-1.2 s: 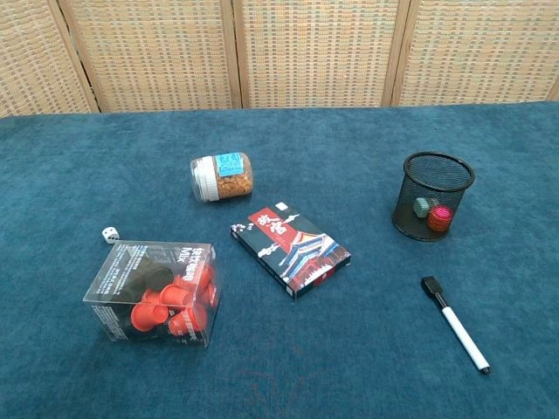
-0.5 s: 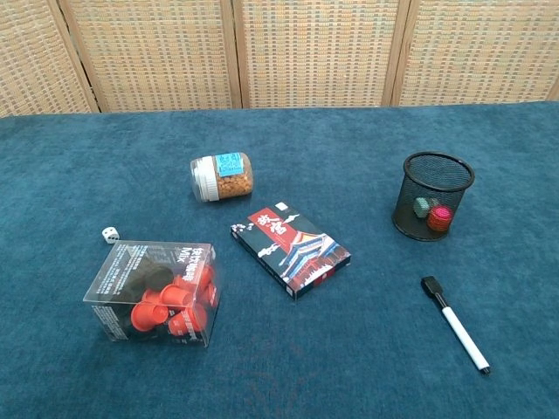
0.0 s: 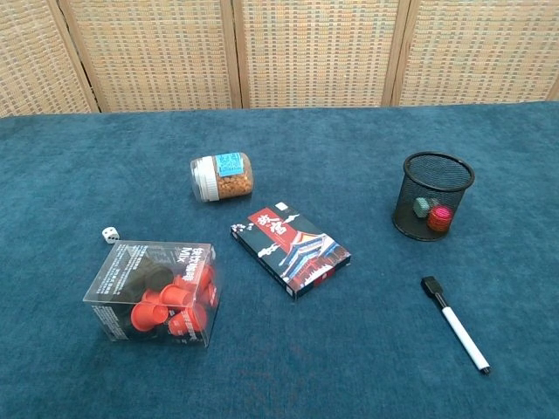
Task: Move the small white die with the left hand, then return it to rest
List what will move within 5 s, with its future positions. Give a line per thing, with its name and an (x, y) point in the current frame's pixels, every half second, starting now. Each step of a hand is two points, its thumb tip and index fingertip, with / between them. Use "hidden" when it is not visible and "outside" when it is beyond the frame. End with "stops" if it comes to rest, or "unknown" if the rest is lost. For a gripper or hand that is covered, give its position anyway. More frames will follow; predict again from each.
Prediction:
small white die: (111, 235) (111, 235) (111, 235) (111, 235) (111, 235) (111, 235) (111, 235) (110, 236) (115, 232) (120, 138) (137, 46)
silver and black robot hand: outside outside (0, 208)/(30, 184) (41, 218)/(70, 198) (81, 230)/(106, 213) (96, 237)/(119, 222) (100, 239)/(121, 227) (102, 242)/(117, 234) (110, 237)/(120, 231) (115, 144)/(127, 137) (131, 50)/(144, 44)

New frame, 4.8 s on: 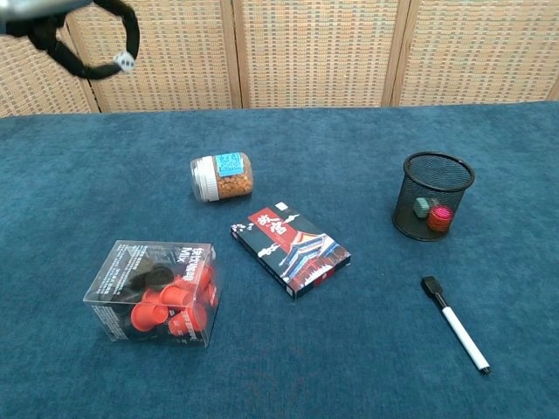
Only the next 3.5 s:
small white die: (124, 61) (164, 15) (174, 41) (203, 234) (208, 263) stops
silver and black robot hand: (118, 67)/(131, 58) (158, 17)/(170, 15) (160, 20)/(189, 0) (144, 45)/(183, 0) (116, 75)/(164, 0) (46, 147)/(95, 54) (0, 188)/(25, 99) outside

